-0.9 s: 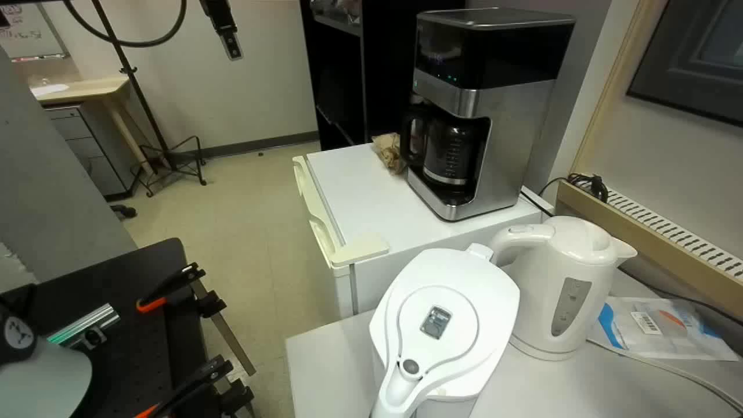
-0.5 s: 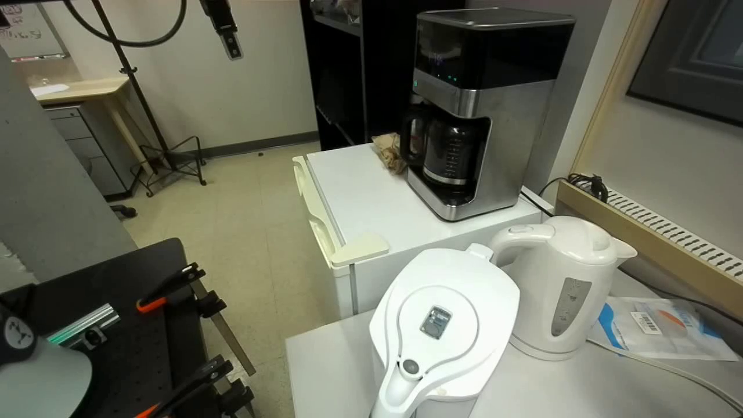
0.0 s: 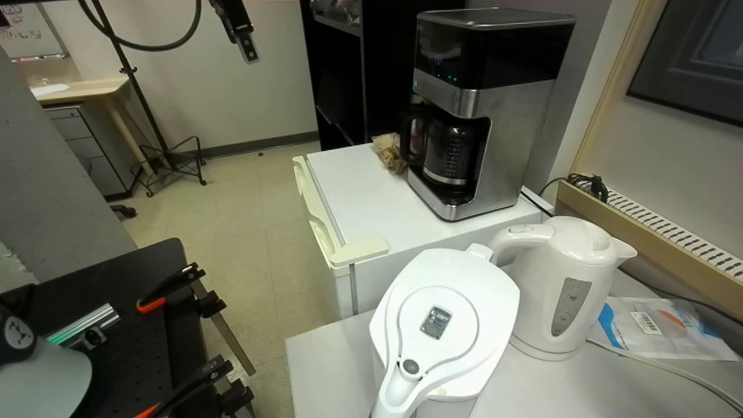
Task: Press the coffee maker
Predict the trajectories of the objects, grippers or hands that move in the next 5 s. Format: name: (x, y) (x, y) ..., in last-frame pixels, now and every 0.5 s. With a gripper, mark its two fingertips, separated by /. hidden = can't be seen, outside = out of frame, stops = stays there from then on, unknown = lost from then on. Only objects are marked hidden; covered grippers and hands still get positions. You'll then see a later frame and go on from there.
gripper: (255, 62)/(241, 44) (312, 62)/(296, 63) (354, 61)/(351, 63) (385, 59)/(385, 59) (410, 69)/(410, 69) (433, 79)/(432, 79) (445, 87)/(445, 87) (452, 90)/(452, 90) (449, 91)/(449, 91) (428, 83)/(427, 83) (390, 67)/(389, 67)

